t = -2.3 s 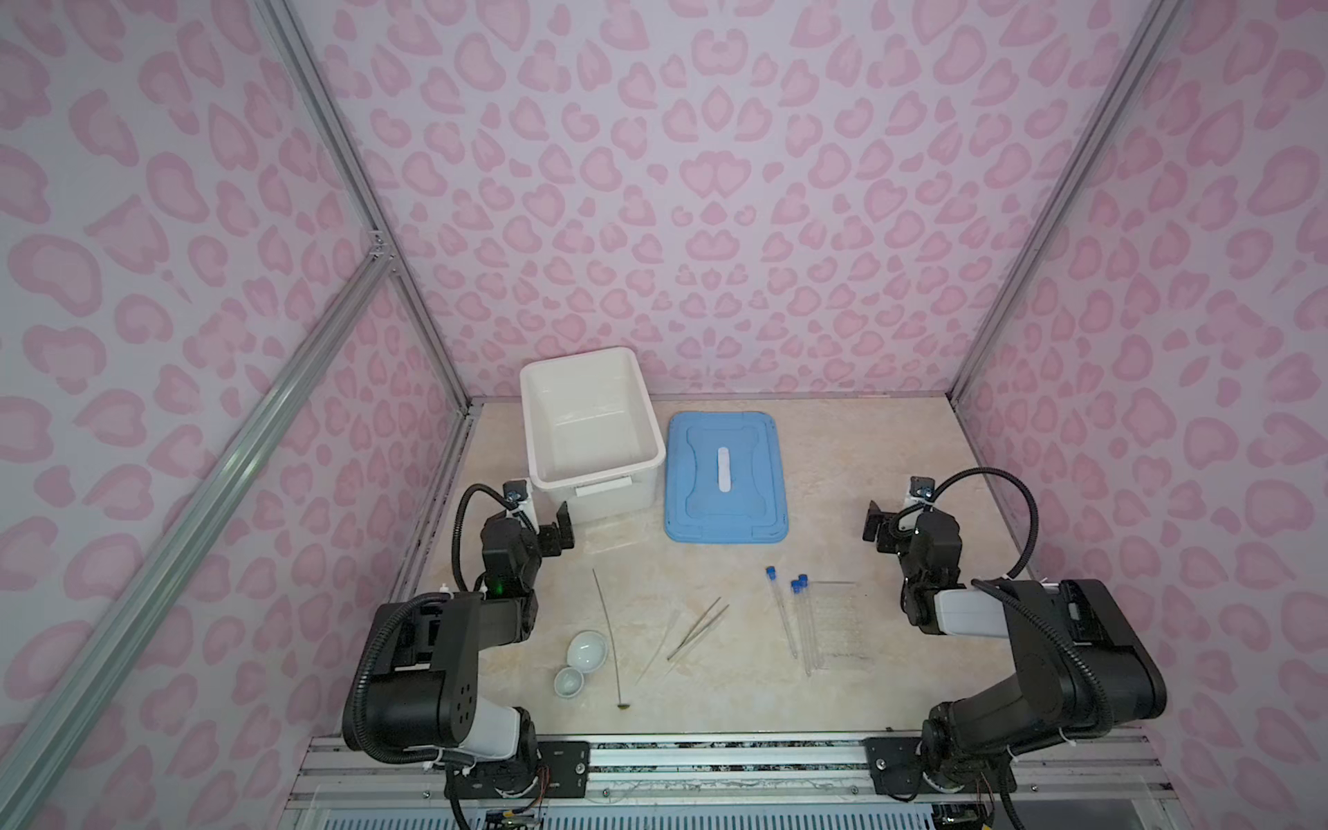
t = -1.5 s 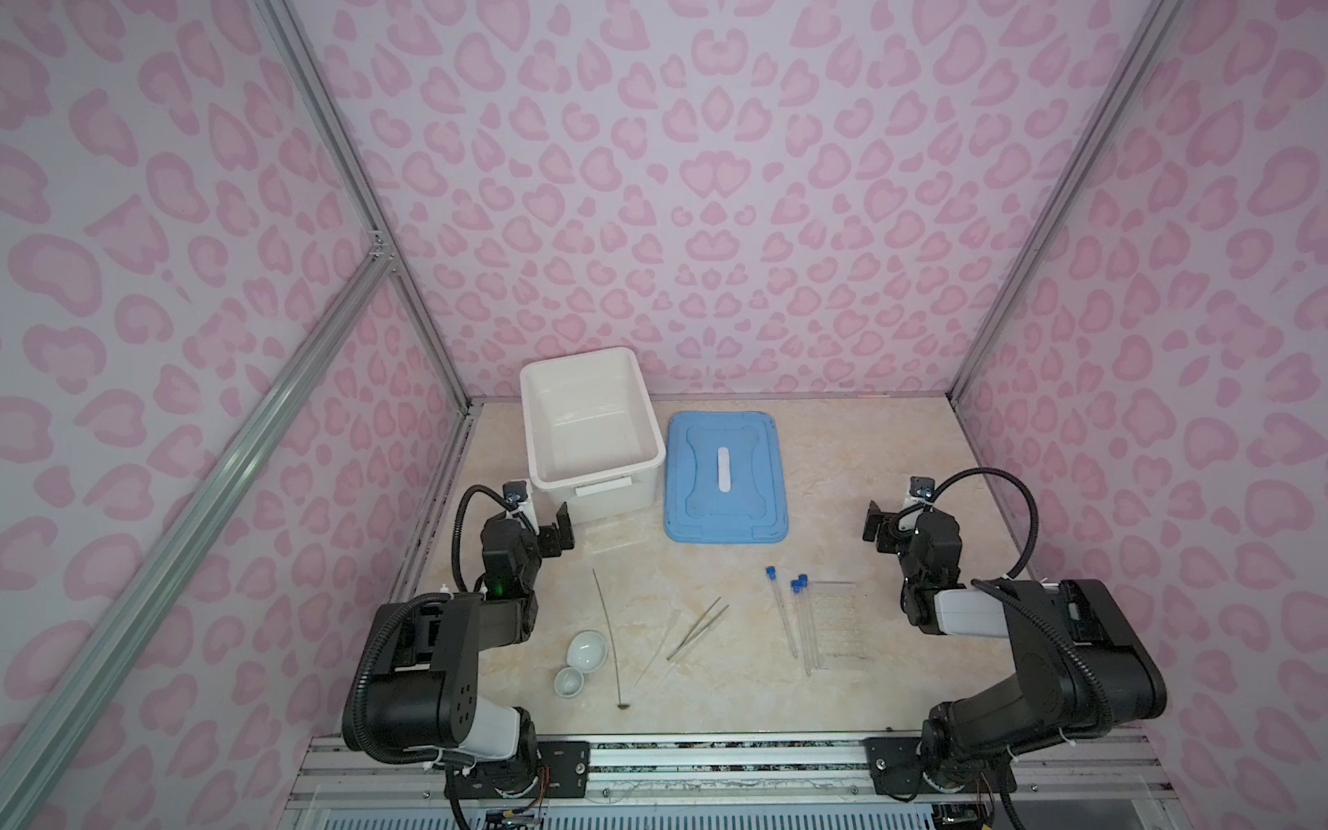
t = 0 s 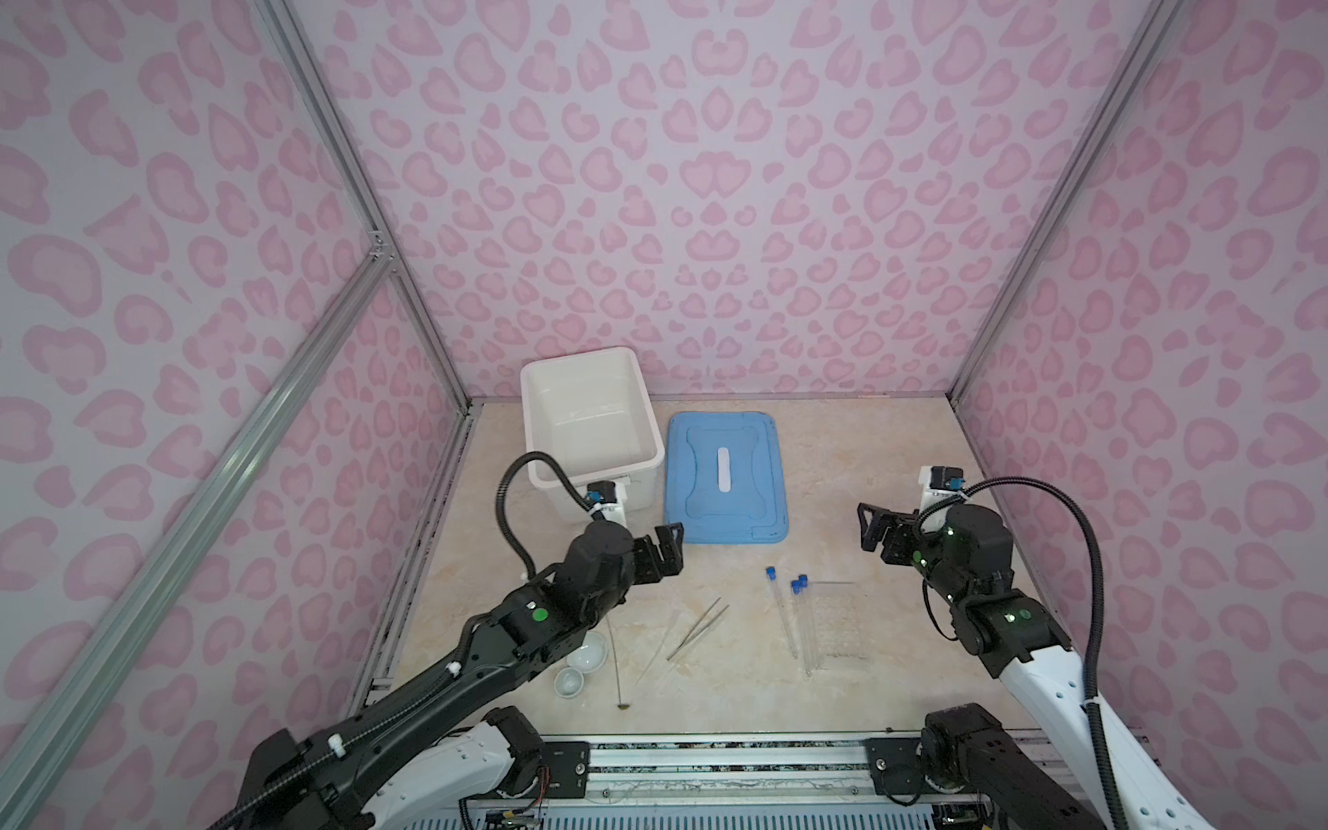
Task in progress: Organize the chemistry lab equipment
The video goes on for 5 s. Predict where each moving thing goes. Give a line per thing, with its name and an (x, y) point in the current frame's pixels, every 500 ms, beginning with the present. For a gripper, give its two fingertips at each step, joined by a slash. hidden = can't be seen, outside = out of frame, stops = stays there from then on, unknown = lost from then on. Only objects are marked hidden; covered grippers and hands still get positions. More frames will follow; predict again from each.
blue-capped test tube: (782, 614) (782, 614) (782, 614) (782, 614) (779, 617) (774, 617) (770, 608) (778, 594) (783, 580) stops
robot's left gripper: (626, 533)/(678, 525) (740, 577)/(788, 586) (766, 591)/(798, 601) (769, 601)/(793, 610) (759, 615)/(773, 622) (762, 625)/(771, 629) (762, 619)/(770, 623) (769, 604)/(777, 608) (772, 599)/(779, 604) (772, 596)/(779, 601) (766, 589)/(789, 605)
robot's right gripper: (861, 506)/(914, 513) (875, 526)/(919, 543) (875, 533)/(919, 550) (874, 536)/(918, 554) (874, 536)/(919, 554) (873, 538)/(917, 556) (865, 540)/(908, 557) (819, 543)/(854, 549) (784, 544)/(803, 547) (783, 546)/(792, 548) (785, 547)/(790, 548)

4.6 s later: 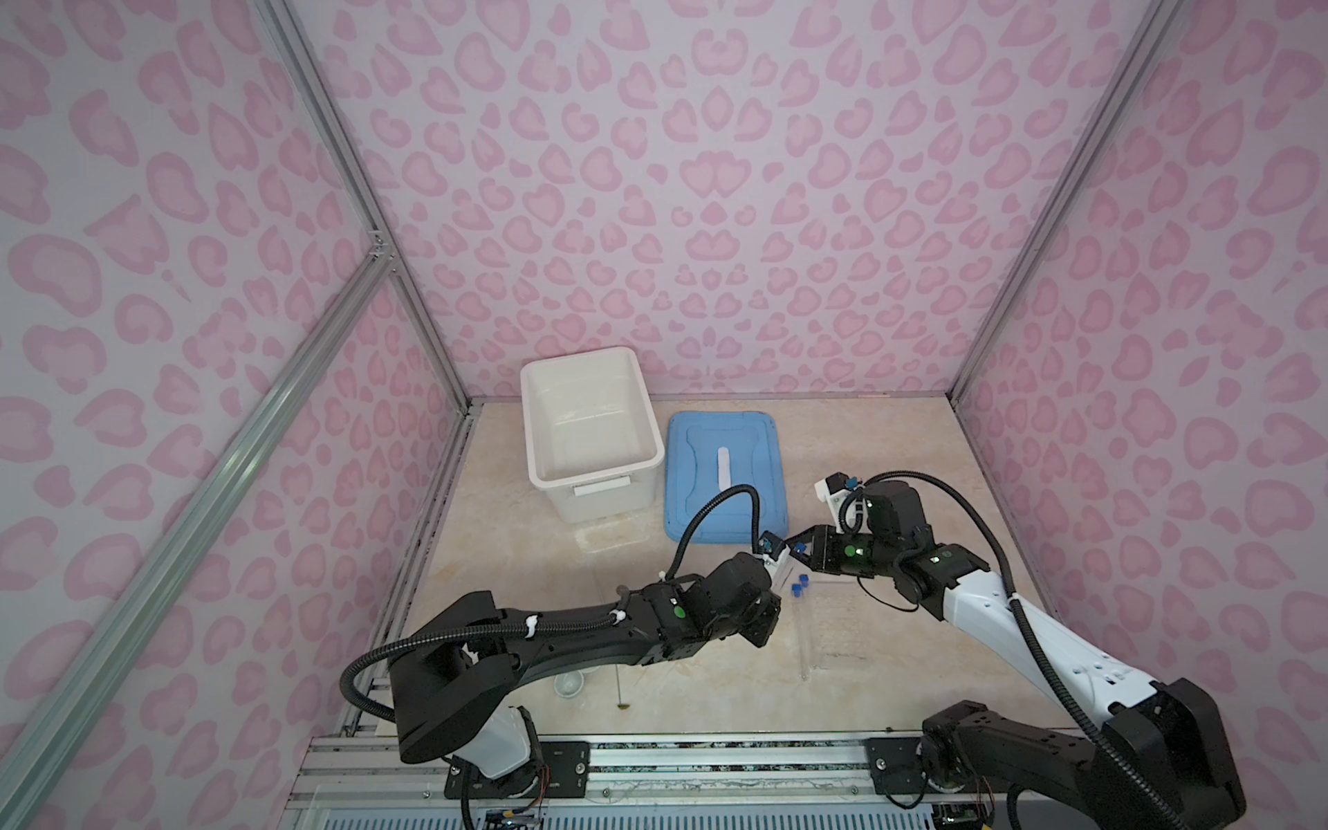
blue-capped test tube: (784, 577) (791, 579) (863, 575) (876, 575) (869, 573) (871, 575) (870, 578) (857, 573) stops
robot's left gripper: (772, 596)/(779, 601) (760, 579)/(802, 608) (779, 559)/(829, 590) (788, 575)/(837, 603) (787, 582)/(836, 609) (787, 582)/(836, 608) (787, 582)/(836, 608) (781, 582)/(831, 606) (772, 580)/(823, 601) (760, 595)/(805, 614) (767, 607)/(808, 625)
robot's right gripper: (783, 547)/(789, 548) (792, 546)/(797, 547) (867, 538)/(875, 538) (881, 541)/(890, 541) (871, 544)/(879, 543) (871, 548)/(879, 547) (868, 556)/(877, 556) (856, 545)/(864, 544) (856, 547)/(888, 544) (885, 521)/(942, 534) (885, 536)/(940, 552)

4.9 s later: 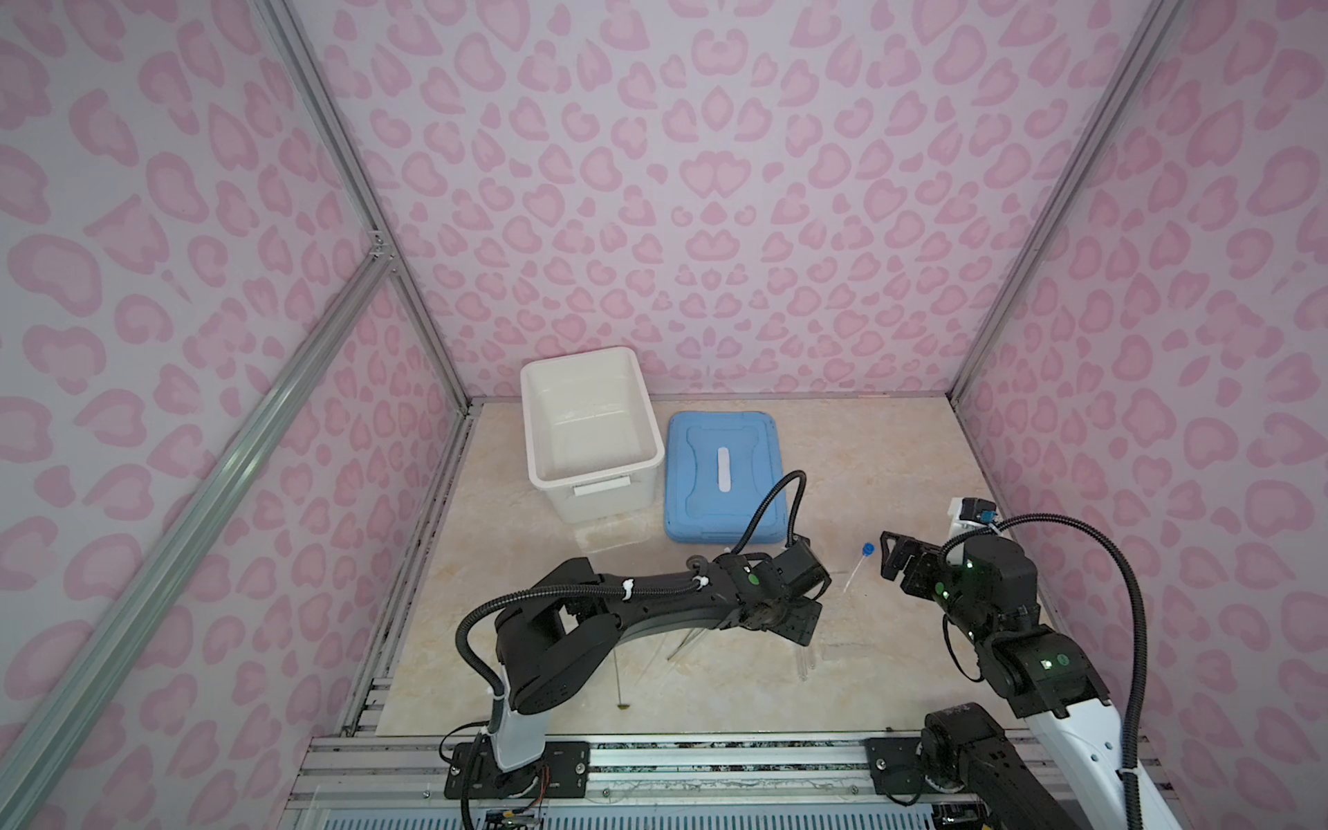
blue-capped test tube: (799, 631) (799, 631) (784, 631) (772, 630) (763, 627) (755, 622) (761, 580) (764, 552) (765, 552) (776, 555) (809, 565)
robot's left gripper: (768, 604)/(811, 623) (777, 612)/(808, 627) (777, 616)/(797, 627) (760, 631)/(774, 639) (757, 639)/(766, 644) (753, 632)/(761, 635) (760, 591)/(767, 595) (760, 569)/(767, 574) (759, 569)/(767, 574) (757, 566)/(772, 576) (750, 550)/(801, 575)
robot's right gripper: (884, 535)/(938, 551) (885, 537)/(939, 554) (886, 539)/(939, 556) (886, 539)/(938, 556) (883, 540)/(933, 557) (880, 533)/(930, 548) (866, 503)/(908, 513) (765, 518)/(801, 515) (768, 512)/(780, 511) (771, 514)/(777, 514) (809, 526)/(817, 524)

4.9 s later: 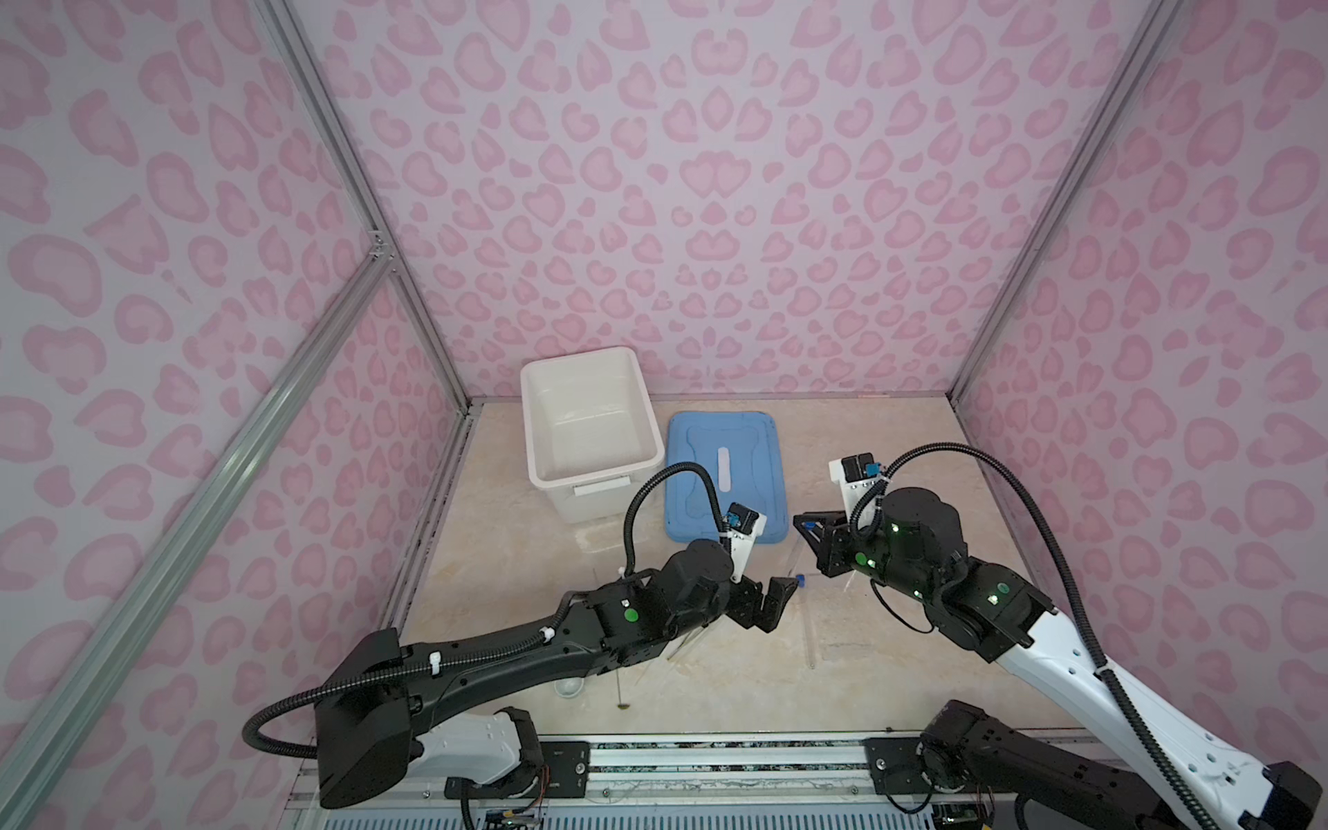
blue-capped test tube: (793, 560) (855, 579) (868, 589) (869, 596) (865, 598) stops
robot's left gripper: (746, 553)/(796, 583) (765, 562)/(816, 582) (781, 576)/(831, 598) (781, 580)/(831, 601) (780, 580)/(830, 601) (777, 579)/(828, 600) (773, 584)/(826, 606) (781, 600)/(821, 619) (786, 604)/(815, 620) (788, 609)/(810, 621) (767, 622)/(782, 631)
robot's right gripper: (795, 519)/(802, 517) (860, 545)/(869, 543) (882, 557)/(892, 557) (876, 562)/(885, 562) (867, 565)/(876, 565) (863, 563)/(897, 563) (878, 507)/(936, 520) (884, 511)/(937, 530) stops

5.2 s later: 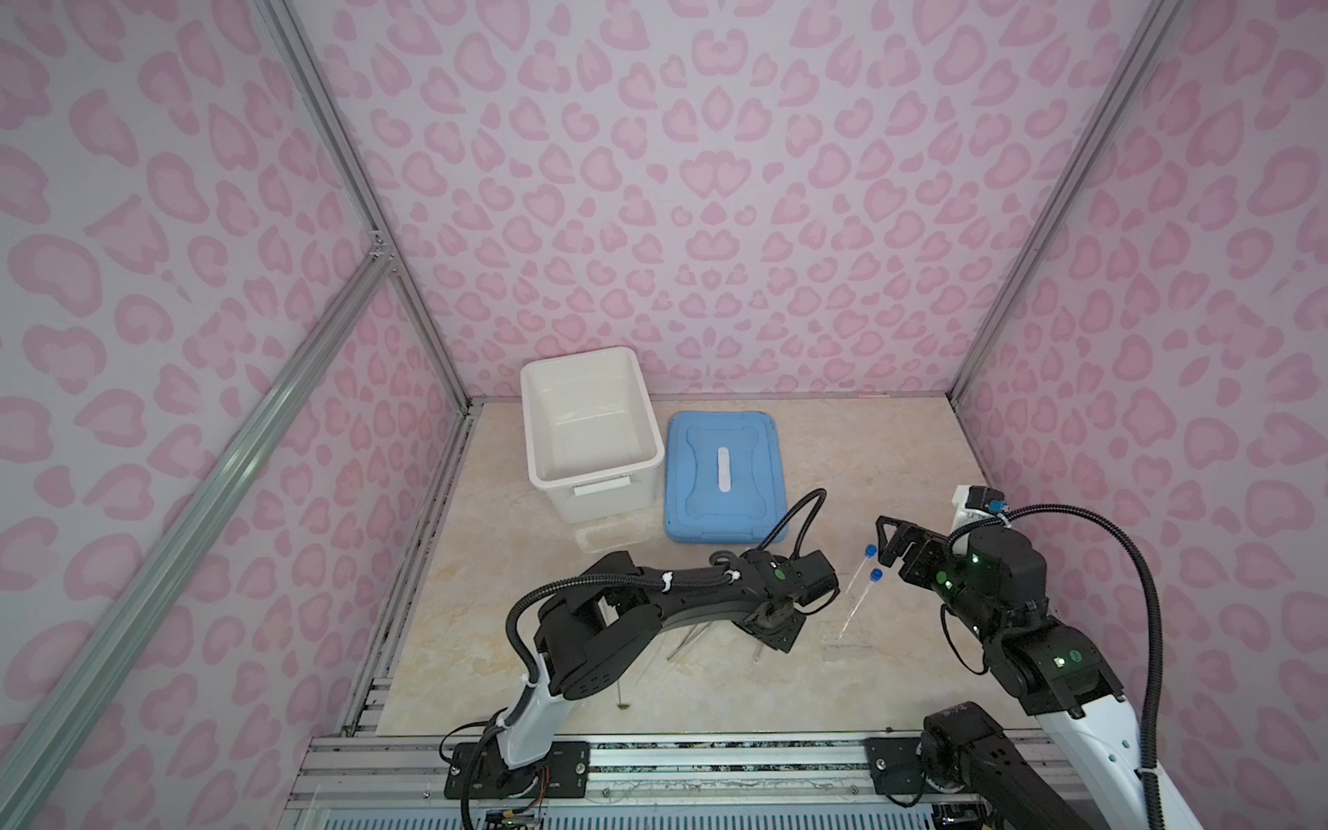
blue-capped test tube: (776, 620) (772, 616) (761, 610) (776, 573) (770, 556) (770, 554) (776, 556) (824, 577) (871, 591) (879, 600) (880, 607)
robot's left gripper: (763, 628)/(776, 636) (764, 626)/(771, 630) (761, 623)/(768, 627) (768, 589)/(775, 594) (769, 571)/(776, 576) (770, 571)/(777, 576) (758, 559)/(796, 586) (766, 553)/(815, 582) (776, 567)/(825, 594) stops
robot's right gripper: (880, 519)/(931, 539) (877, 522)/(929, 541) (875, 521)/(926, 539) (853, 508)/(898, 522) (780, 518)/(807, 518) (781, 515)/(790, 516) (787, 514)/(793, 515) (821, 542)/(829, 539) (873, 560)/(882, 558) (884, 570)/(894, 569) (878, 573)/(888, 572)

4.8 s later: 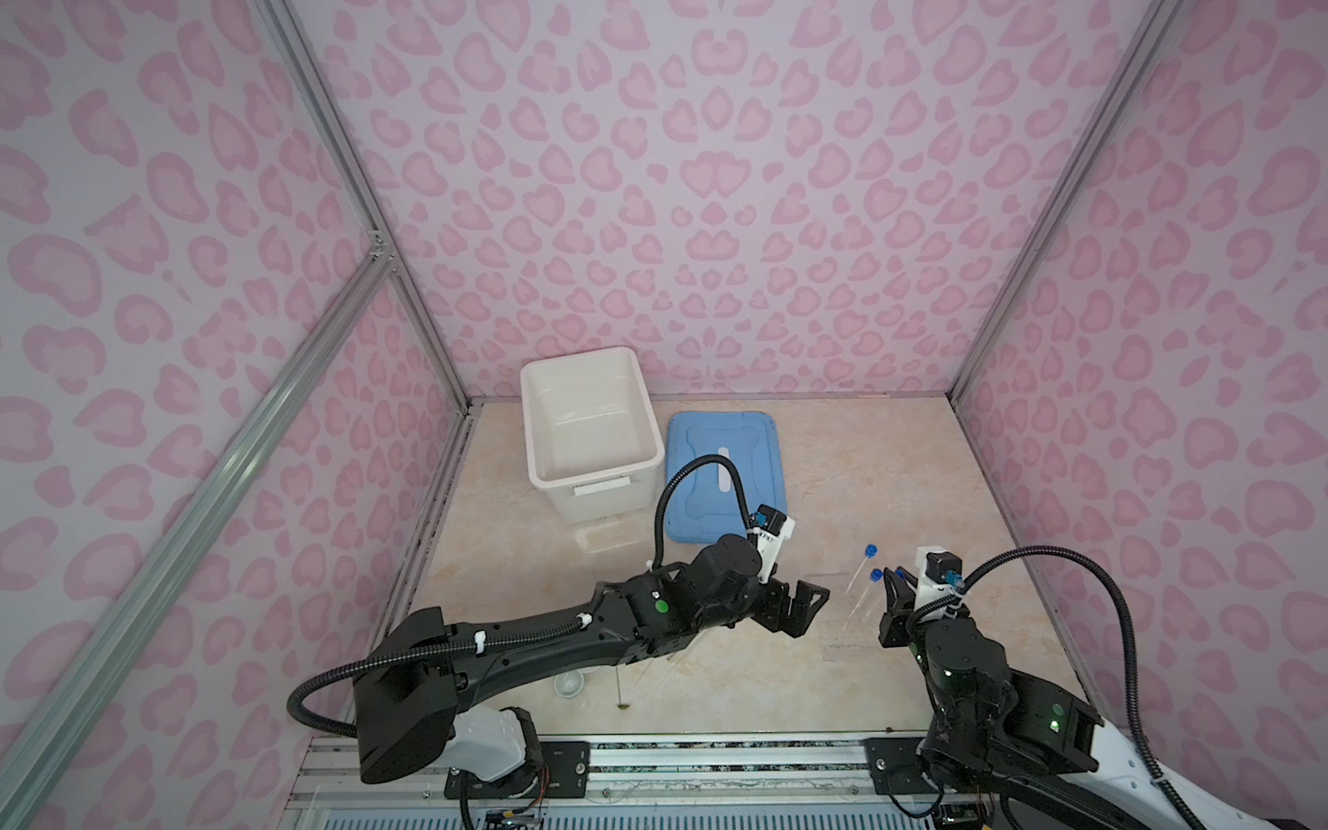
robot's left gripper: (779, 569)/(828, 595) (779, 569)/(828, 595) (779, 569)/(828, 595) (779, 569)/(828, 596) (779, 569)/(828, 596) (778, 566)/(827, 593) (705, 455)/(758, 464) (552, 404)/(605, 387) (502, 427)/(541, 407) (510, 422)/(535, 412) (523, 429)/(535, 424)
robot's right gripper: (885, 571)/(894, 571) (874, 577)/(884, 576) (874, 575)/(883, 575) (869, 579)/(879, 579) (864, 578)/(892, 577) (877, 559)/(936, 566) (876, 491)/(942, 501) (800, 447)/(861, 443) (716, 460)/(771, 440) (706, 469)/(759, 448) (706, 475)/(757, 455)

